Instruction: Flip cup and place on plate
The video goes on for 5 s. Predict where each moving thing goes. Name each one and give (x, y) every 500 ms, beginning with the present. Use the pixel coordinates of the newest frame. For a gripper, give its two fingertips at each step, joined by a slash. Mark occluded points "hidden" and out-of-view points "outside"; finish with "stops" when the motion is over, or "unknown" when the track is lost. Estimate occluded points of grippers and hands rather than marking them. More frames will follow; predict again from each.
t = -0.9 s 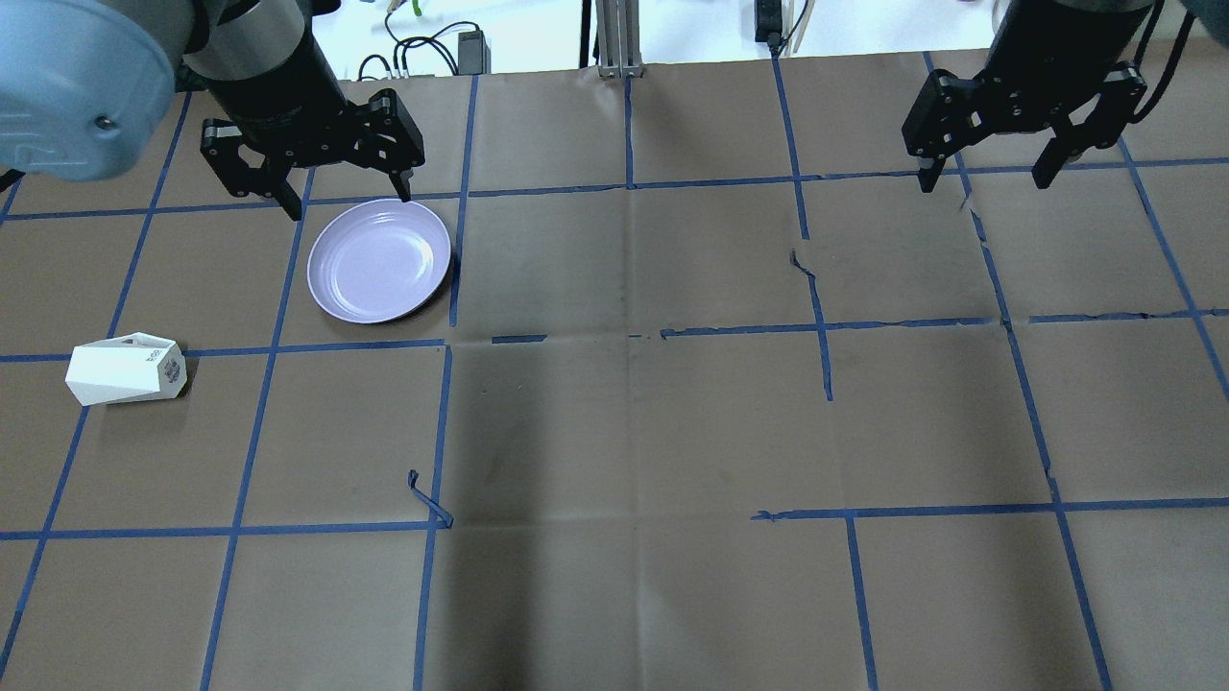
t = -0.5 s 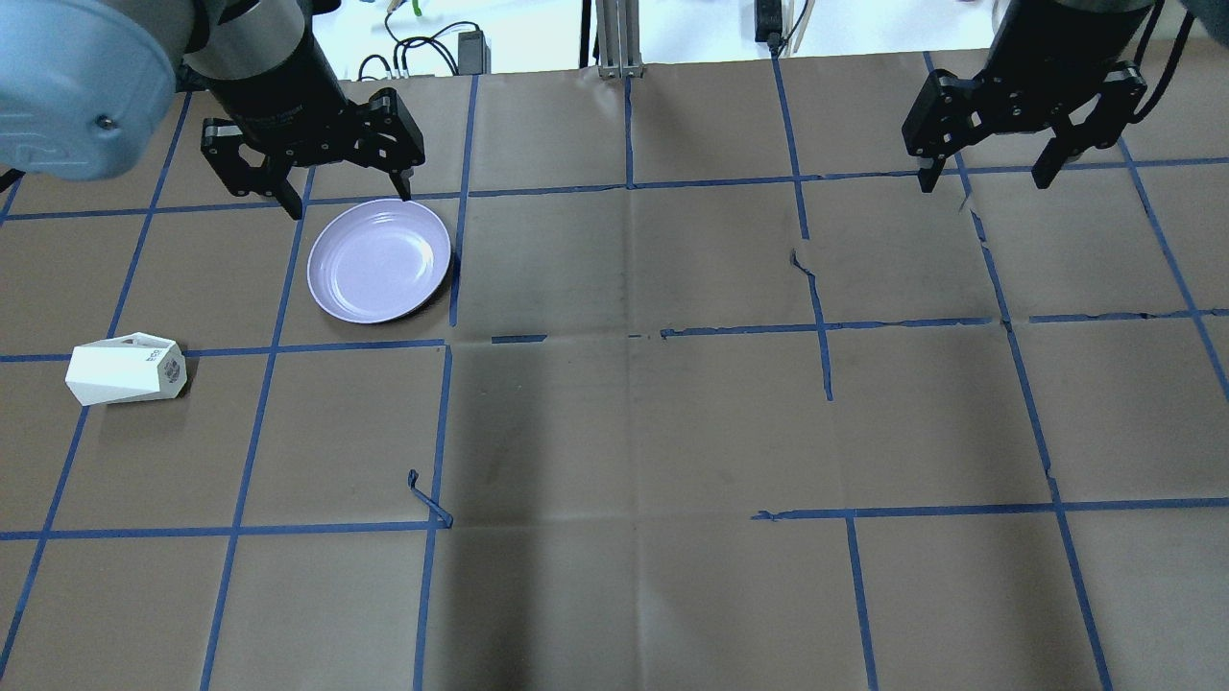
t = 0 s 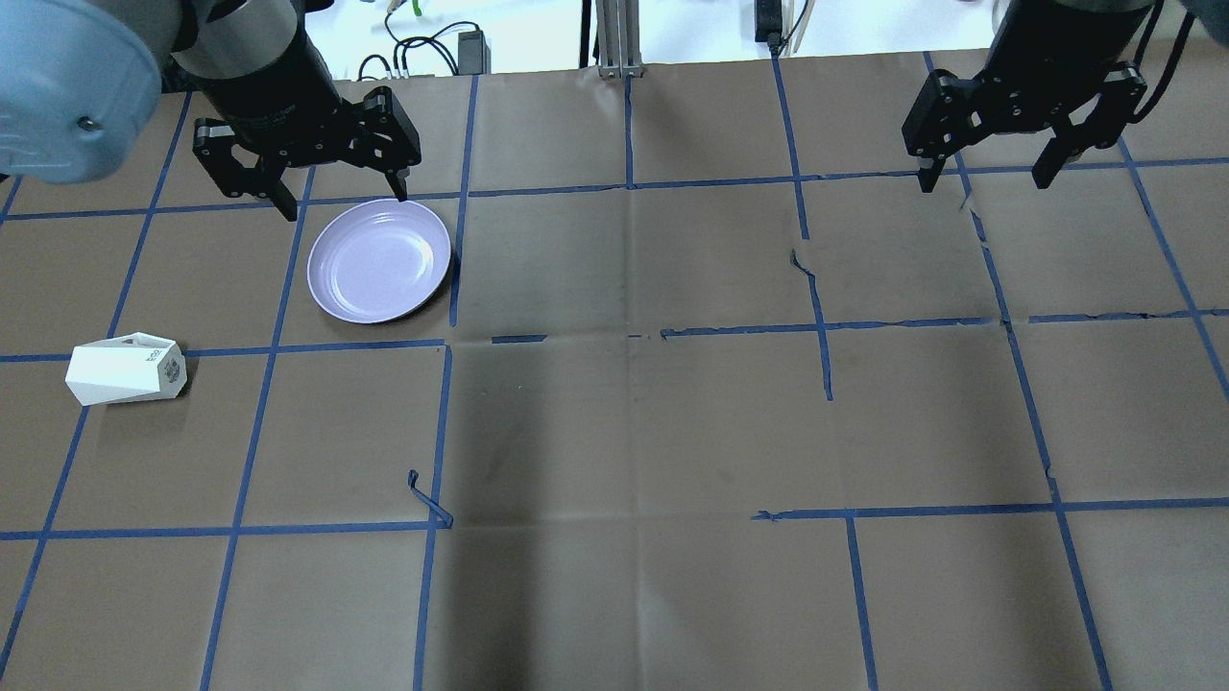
white faceted cup: (127, 369) (127, 369) (127, 369) (127, 369) (127, 369) (127, 369) (127, 369) (127, 369) (127, 369) (124, 363) (88, 337)
robot's left gripper: (300, 213)/(400, 193) (218, 204)/(318, 184) outside/(78, 206) outside outside outside (56, 369)/(38, 344) (99, 384)/(69, 363) (118, 368)/(87, 346) (122, 357)/(106, 345) (87, 336)/(85, 335)

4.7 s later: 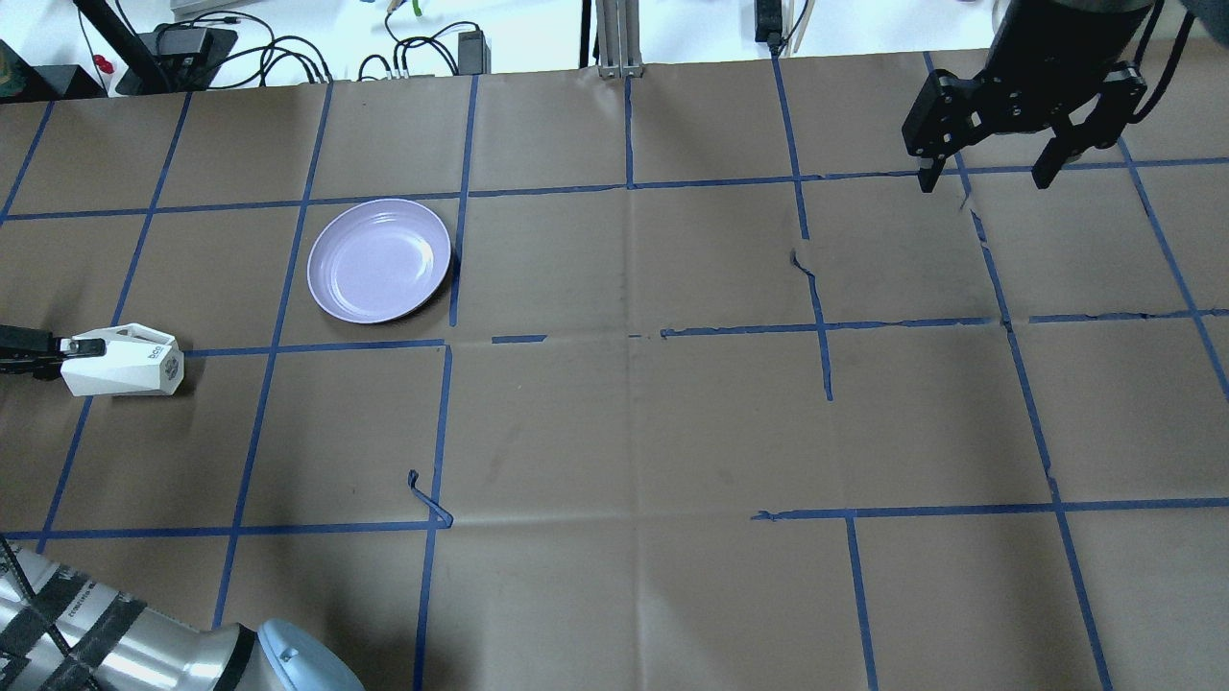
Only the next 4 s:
white faceted cup: (123, 361) (73, 327) (23, 292) (64, 210) (199, 177) (286, 195) (346, 246) (360, 246) (369, 246)
robot's left gripper: (119, 353)/(110, 347) (57, 321)/(54, 319) outside (68, 179)/(70, 176) (236, 146)/(241, 144) (321, 172)/(326, 172) (382, 229)/(386, 228) (386, 234)/(401, 232) (329, 207)/(396, 198)

